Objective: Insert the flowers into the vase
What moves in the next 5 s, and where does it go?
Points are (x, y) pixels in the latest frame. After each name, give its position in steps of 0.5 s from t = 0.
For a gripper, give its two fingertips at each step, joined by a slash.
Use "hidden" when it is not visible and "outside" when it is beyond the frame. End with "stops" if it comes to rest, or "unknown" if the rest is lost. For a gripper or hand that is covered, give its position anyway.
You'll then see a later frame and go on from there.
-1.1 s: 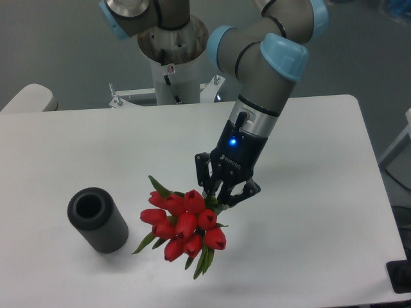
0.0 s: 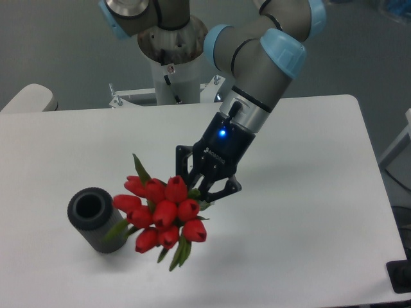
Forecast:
red tulip bouquet: (161, 213) (116, 185) (55, 152) (30, 135) (26, 142) (35, 158) (50, 173) (65, 187) (70, 196) (65, 199) (64, 200)
gripper: (185, 213)/(179, 208) (138, 198)/(133, 192) (76, 176)/(74, 172) (44, 165)/(42, 160) (42, 171)/(41, 166) (57, 183)/(55, 179) (74, 202)/(72, 196) (89, 209)/(84, 194) (101, 218)/(86, 180) (128, 215)/(109, 179) (178, 195)/(154, 166)

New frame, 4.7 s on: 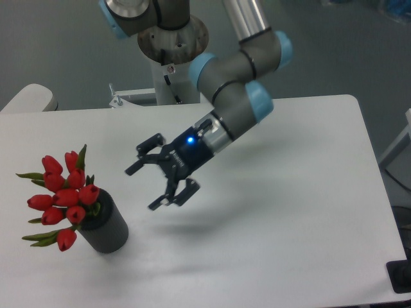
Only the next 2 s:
gripper: (152, 207)/(130, 174) (194, 190)/(168, 164) (240, 183)/(212, 162) (271, 176)/(243, 157) (262, 180)/(236, 159)

